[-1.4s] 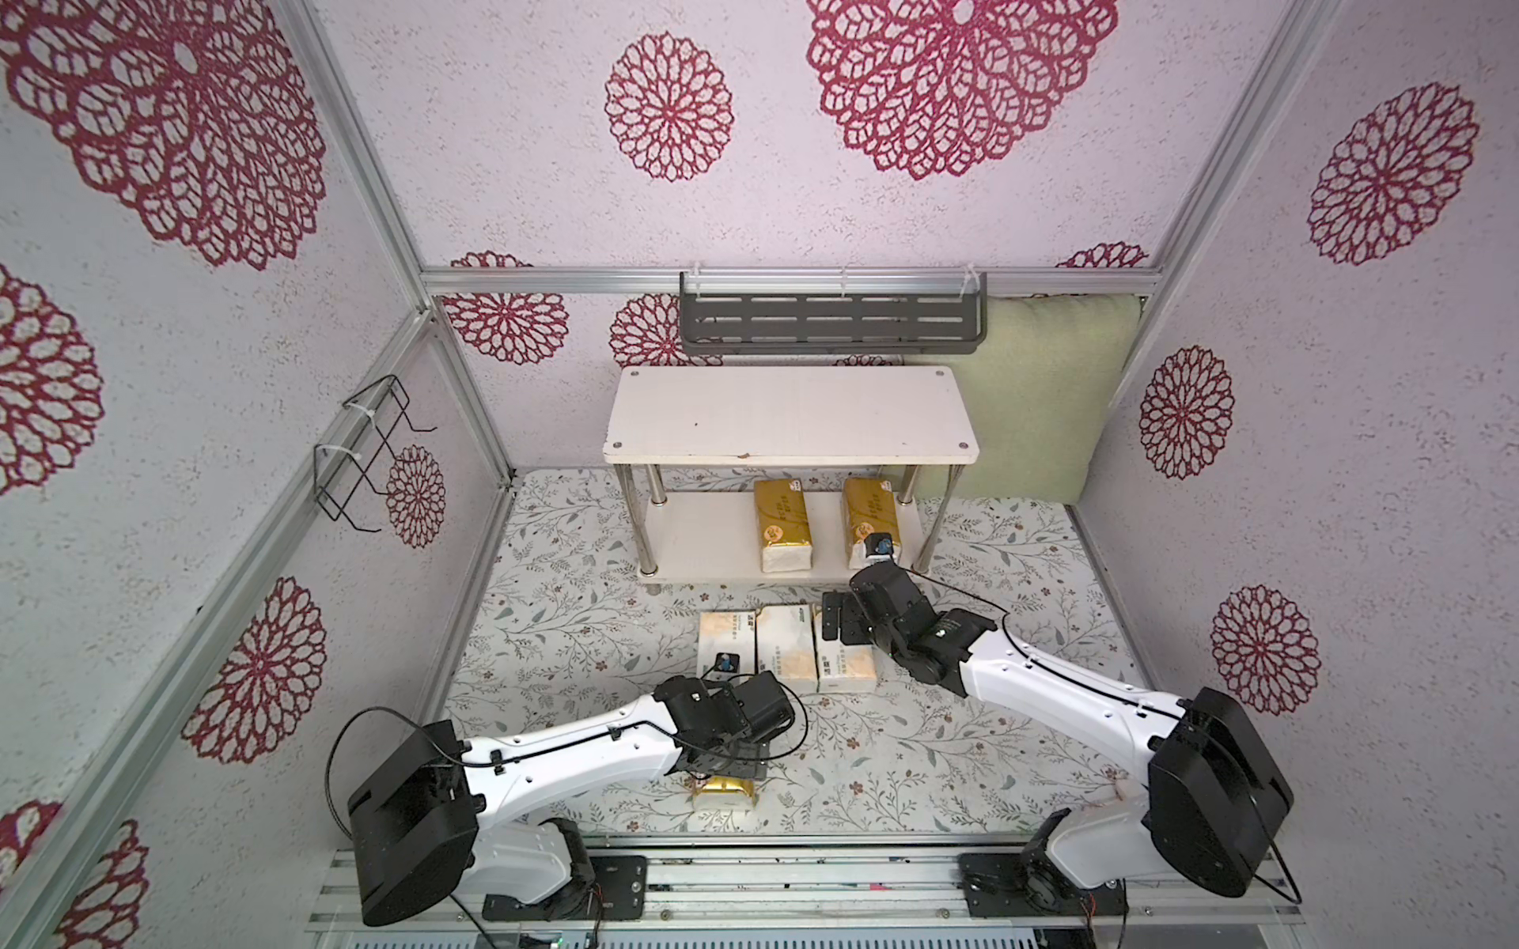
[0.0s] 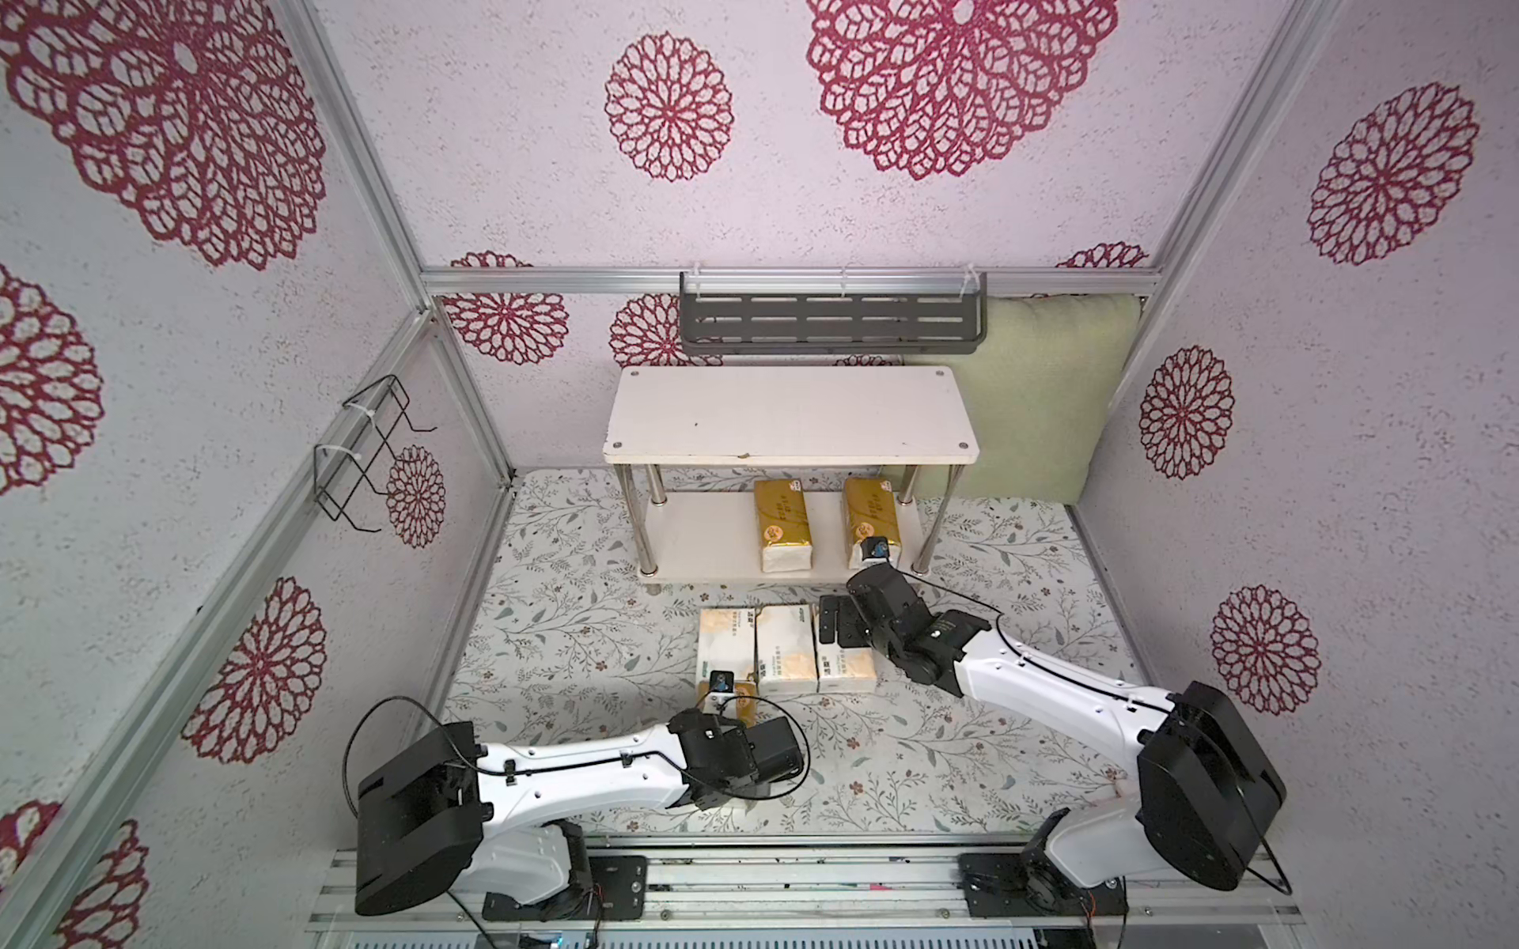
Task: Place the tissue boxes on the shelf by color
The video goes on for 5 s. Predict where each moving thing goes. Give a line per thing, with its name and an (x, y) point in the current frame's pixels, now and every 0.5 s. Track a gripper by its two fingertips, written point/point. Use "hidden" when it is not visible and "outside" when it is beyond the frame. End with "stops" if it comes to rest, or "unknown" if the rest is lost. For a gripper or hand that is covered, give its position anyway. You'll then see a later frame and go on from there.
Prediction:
gold tissue pack: (729, 728) (726, 727) (724, 725) (722, 724) hidden hidden hidden hidden hidden (695, 526) (693, 524)
robot's left gripper: (685, 763)/(751, 765) (689, 762)/(752, 764) (694, 762)/(748, 764) (685, 762)/(741, 765) (677, 724)/(738, 727) (679, 639)/(736, 641) (683, 592)/(735, 595) (683, 563)/(731, 565) (674, 543)/(720, 543) stops

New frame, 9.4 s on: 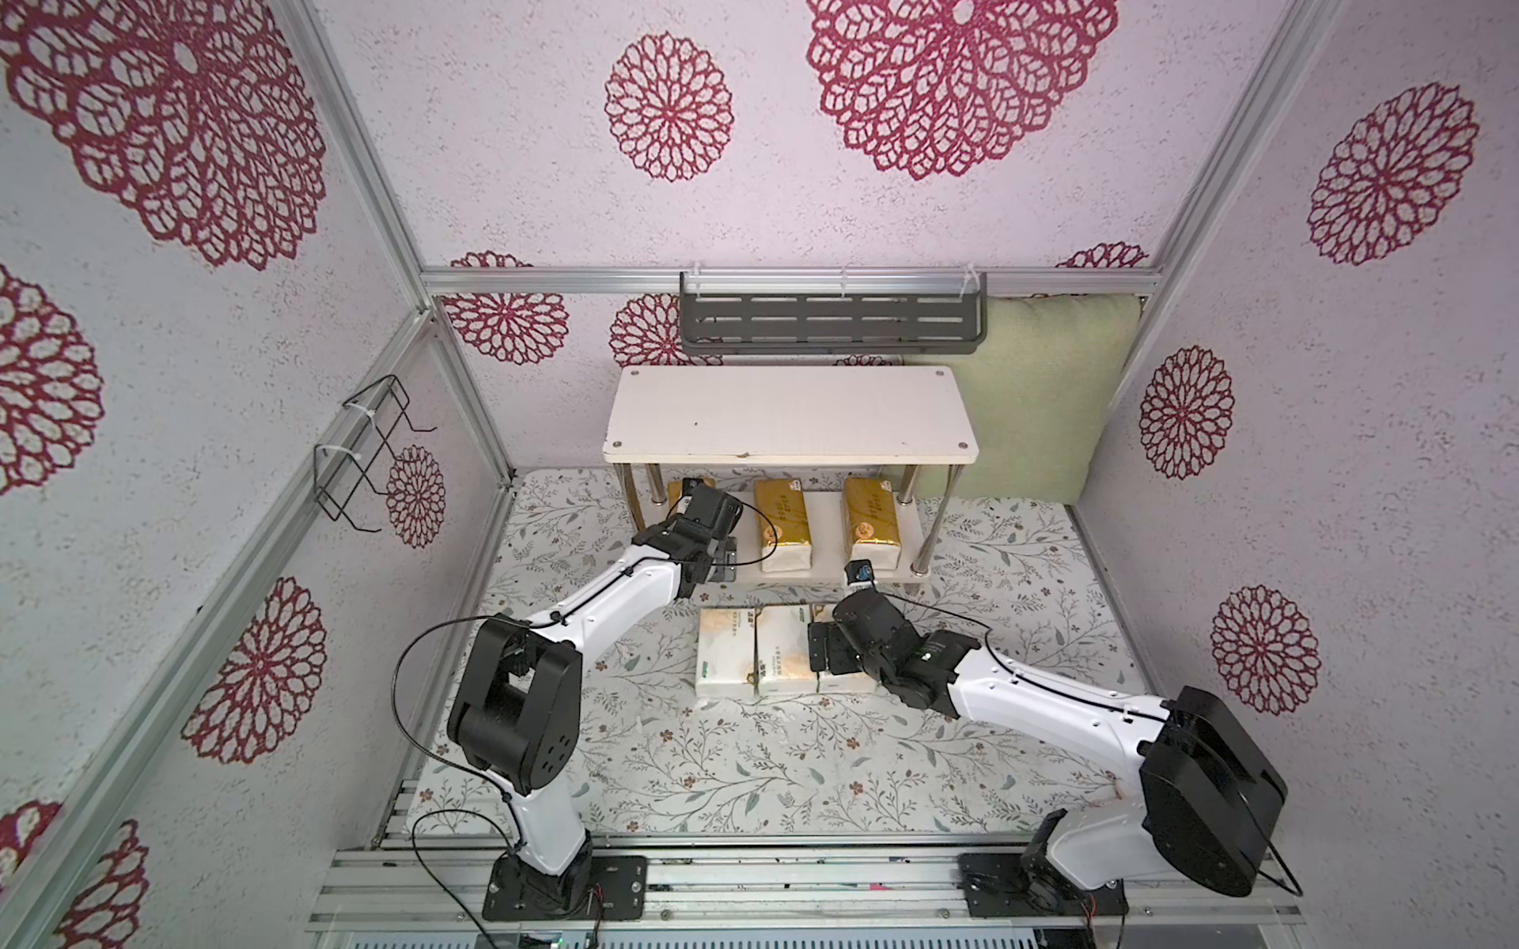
robot's left gripper: (659, 556)/(717, 557) (661, 556)/(719, 556) (669, 545)/(726, 543) (666, 547)/(722, 545) (664, 548)/(720, 547) (664, 548)/(720, 547) (664, 548)/(720, 547) (663, 547)/(720, 547) (666, 548)/(723, 547) (671, 547)/(730, 547) (692, 553)/(752, 555)

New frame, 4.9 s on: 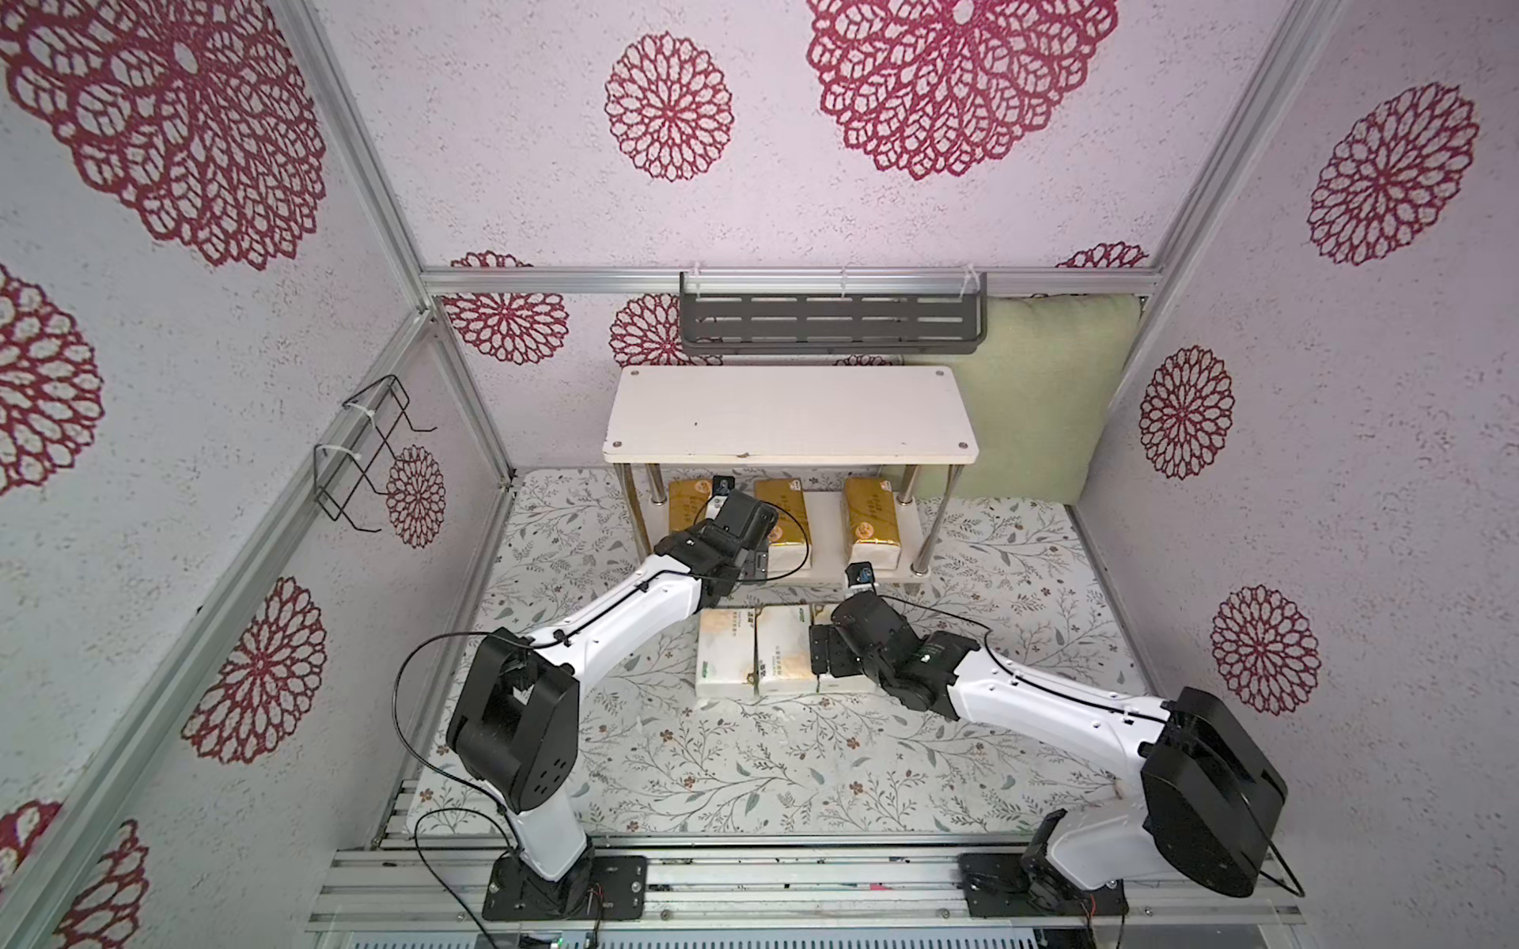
robot's left gripper: (689, 552)/(749, 554) (693, 586)/(756, 587) (678, 657)/(740, 656) (688, 666)/(749, 662) (695, 674)/(754, 671) (696, 677)/(755, 675) (695, 678)/(755, 677) (690, 685)/(750, 686) (692, 682)/(751, 684) (692, 671)/(750, 674) (694, 668)/(752, 671)
robot's right gripper: (812, 638)/(871, 631) (863, 624)/(926, 620) (890, 617)/(953, 614) (888, 629)/(950, 625) (883, 630)/(944, 627) (881, 628)/(942, 625) (878, 628)/(938, 624) (876, 627)/(936, 623) stops

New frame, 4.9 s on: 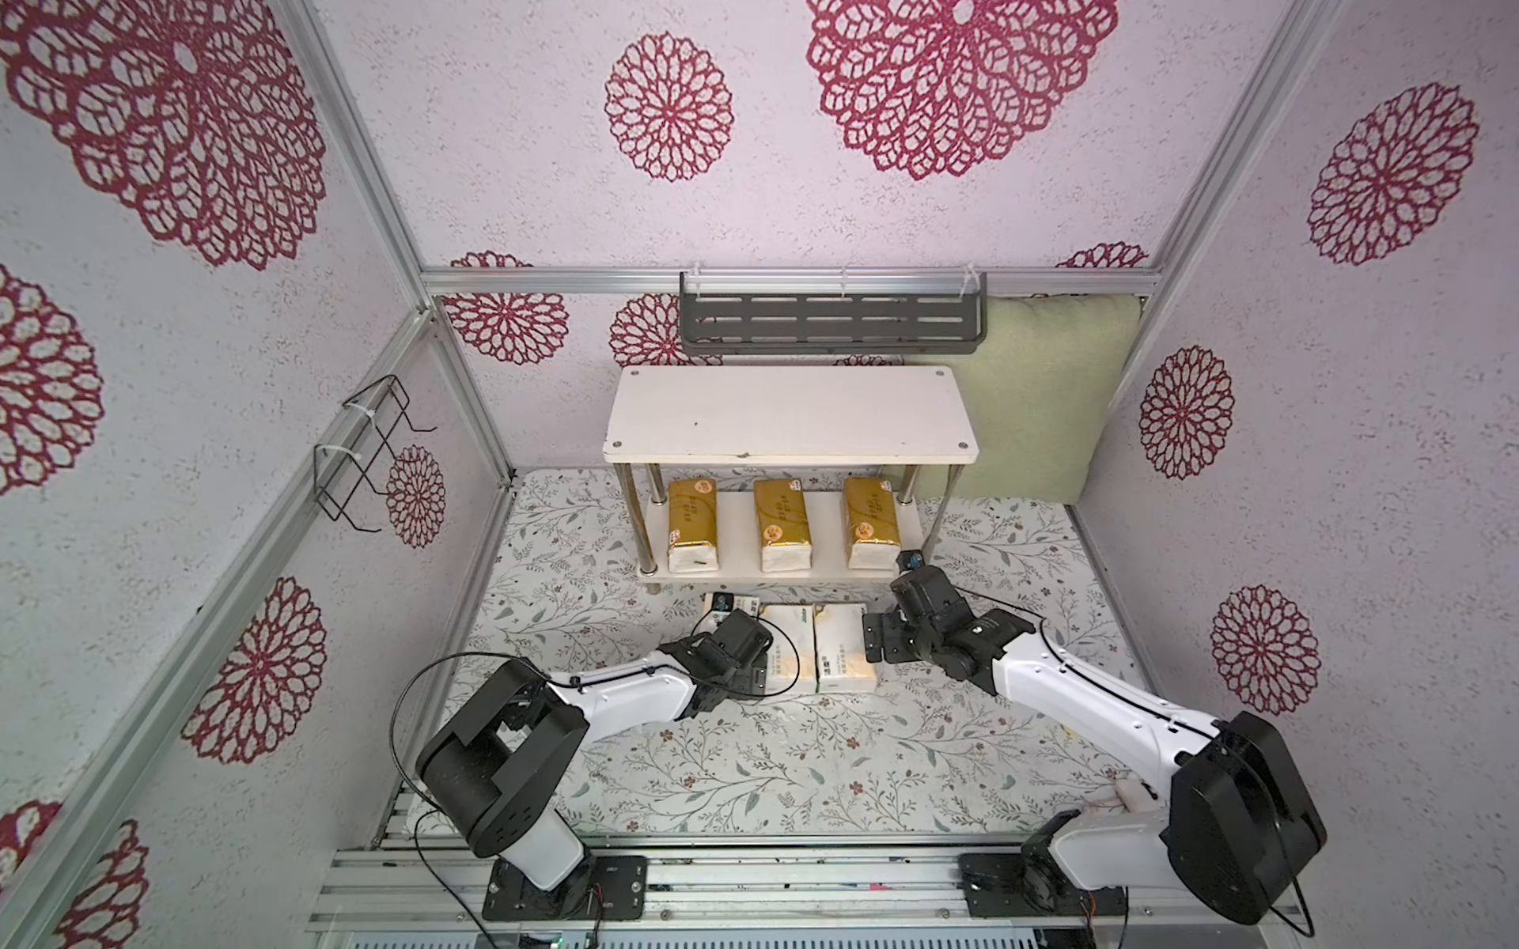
white tissue pack: (729, 643) (725, 653) (721, 663) (719, 665) (719, 664) (719, 664) (716, 663) (714, 654) (730, 637) (751, 603) (769, 557)
robot's left gripper: (694, 667)/(752, 671) (691, 673)/(748, 676) (679, 701)/(739, 703) (680, 695)/(739, 697) (683, 695)/(741, 697) (685, 694)/(743, 697) (678, 698)/(735, 701) (670, 695)/(730, 697) (686, 668)/(748, 676) (699, 631)/(762, 648) (715, 586)/(780, 611)

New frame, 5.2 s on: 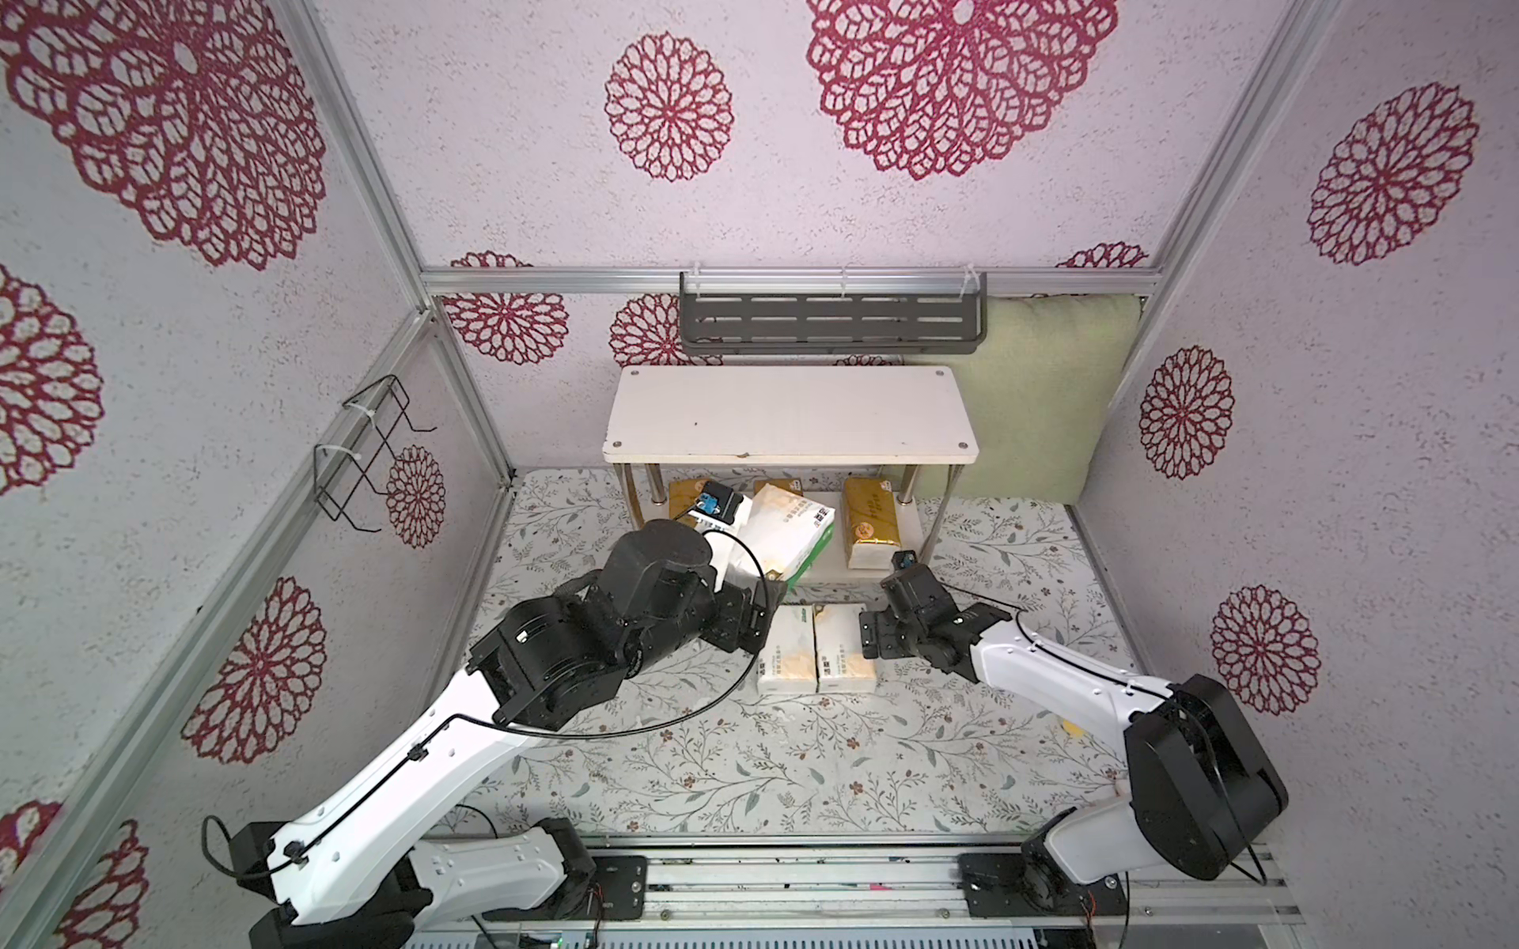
white tissue pack: (776, 536) (759, 463) (716, 408) (692, 399) stops
robot's left gripper: (720, 562)/(786, 590) (699, 488)/(769, 511) (663, 428)/(728, 435) (650, 415)/(713, 416) (646, 416)/(710, 415) (648, 417)/(716, 416) (649, 418)/(716, 416) (649, 417)/(716, 416) (648, 414)/(716, 412) (642, 405)/(712, 402) (643, 401)/(712, 397)

